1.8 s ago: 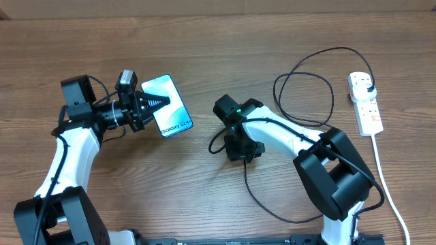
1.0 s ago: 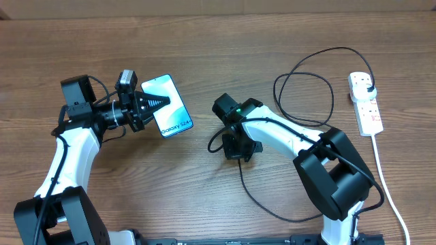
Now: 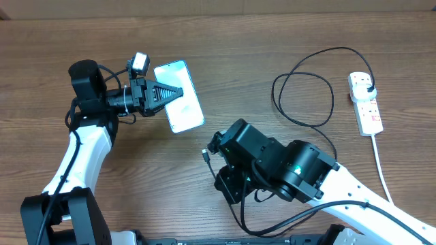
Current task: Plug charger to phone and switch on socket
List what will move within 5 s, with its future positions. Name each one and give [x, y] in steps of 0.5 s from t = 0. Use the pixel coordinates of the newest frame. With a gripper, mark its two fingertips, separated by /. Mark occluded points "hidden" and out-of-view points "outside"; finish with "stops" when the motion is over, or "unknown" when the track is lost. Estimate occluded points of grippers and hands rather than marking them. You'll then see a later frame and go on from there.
Galaxy smartphone: [179, 96] [189, 100] [193, 101] stops
black charger cable plug: [206, 156] [201, 151] [200, 148] [202, 145] stops
robot's left gripper: [182, 92]/[182, 92] [196, 98]/[196, 98] stops
robot's right gripper: [219, 185]/[219, 185] [212, 180]/[212, 180] [213, 176]/[213, 176] [212, 175]/[213, 175] [212, 174]/[212, 174] [213, 172]/[213, 172] [211, 171]/[211, 171] [209, 171]/[209, 171] [210, 170]/[210, 170] [205, 165]/[210, 162] [203, 163]/[215, 157]

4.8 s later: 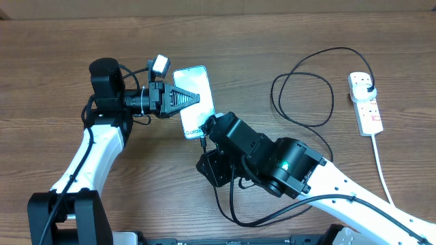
Galaxy smartphone: [195, 102] [194, 102] [196, 101] [206, 100] [216, 99] [228, 100] [235, 117] [224, 130] [227, 127] [229, 128] [227, 131]
black charger cable plug: [203, 142] [203, 141] [202, 141] hidden hidden hidden [238, 151] [223, 161] stops
robot's left gripper: [198, 98]/[198, 98] [198, 98]/[198, 98] [198, 98]/[198, 98] [195, 96]/[195, 96] [204, 92]/[204, 92] [235, 101]/[235, 100] [238, 116]/[238, 116] [226, 129]/[226, 129] [228, 124]/[229, 124] [230, 126]/[232, 126] [225, 131]/[235, 127]
robot's right gripper: [201, 167]/[214, 160] [202, 155]/[208, 152] [204, 151]/[204, 150] [201, 146]/[201, 146] [196, 148]/[210, 142] [237, 132]/[280, 115] [293, 137]/[339, 122] [291, 135]/[338, 121] [291, 135]/[338, 122] [291, 136]/[336, 125] [291, 136]/[336, 126]

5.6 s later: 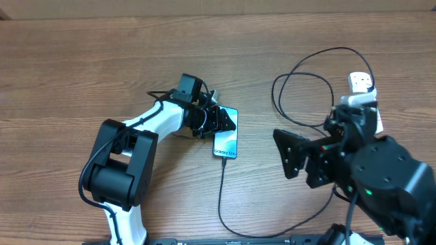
robot's left gripper: [222, 133]/[233, 128] [220, 133]/[233, 128] [216, 135]/[230, 130] [211, 136]/[228, 131] [183, 138]/[211, 131] [138, 72]/[178, 66] [85, 115]/[135, 106] [87, 130]/[136, 122] stops
robot's right gripper: [278, 132]/[324, 122] [268, 132]/[313, 121] [267, 132]/[313, 122] [268, 133]/[313, 122] [297, 125]/[306, 123] [352, 124]/[352, 124] [385, 105]/[385, 105] [397, 112]/[397, 112] [385, 107]/[385, 107] [378, 98]/[378, 98] [379, 98]/[379, 98]

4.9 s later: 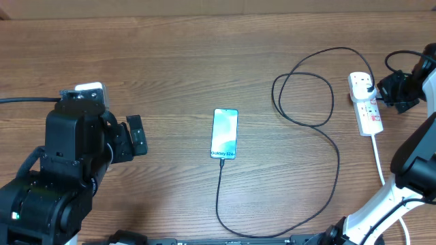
robot's left gripper: [88, 129]/[136, 122] [88, 129]/[136, 122] [88, 129]/[136, 122] [88, 129]/[136, 122] [76, 141]/[126, 132] [14, 222]/[69, 197] outside outside outside outside/[71, 232] [77, 153]/[113, 140]
robot's right gripper: [379, 98]/[379, 98] [378, 100]/[378, 100] [375, 101]/[375, 101] [371, 103]/[371, 103] [358, 110]/[358, 110] outside outside outside outside outside outside

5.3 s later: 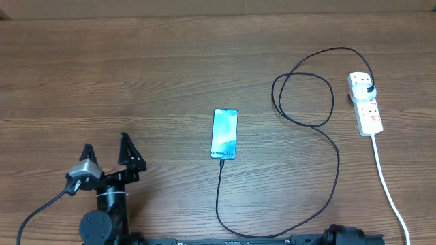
robot's left gripper: [91, 145]/[124, 134] [106, 145]/[141, 138] [111, 146]/[147, 142] stops
robot's right gripper: outside outside outside outside outside [361, 238]/[420, 197] [317, 136]/[353, 126] [314, 134]/[347, 133] [315, 135]/[347, 136] stops

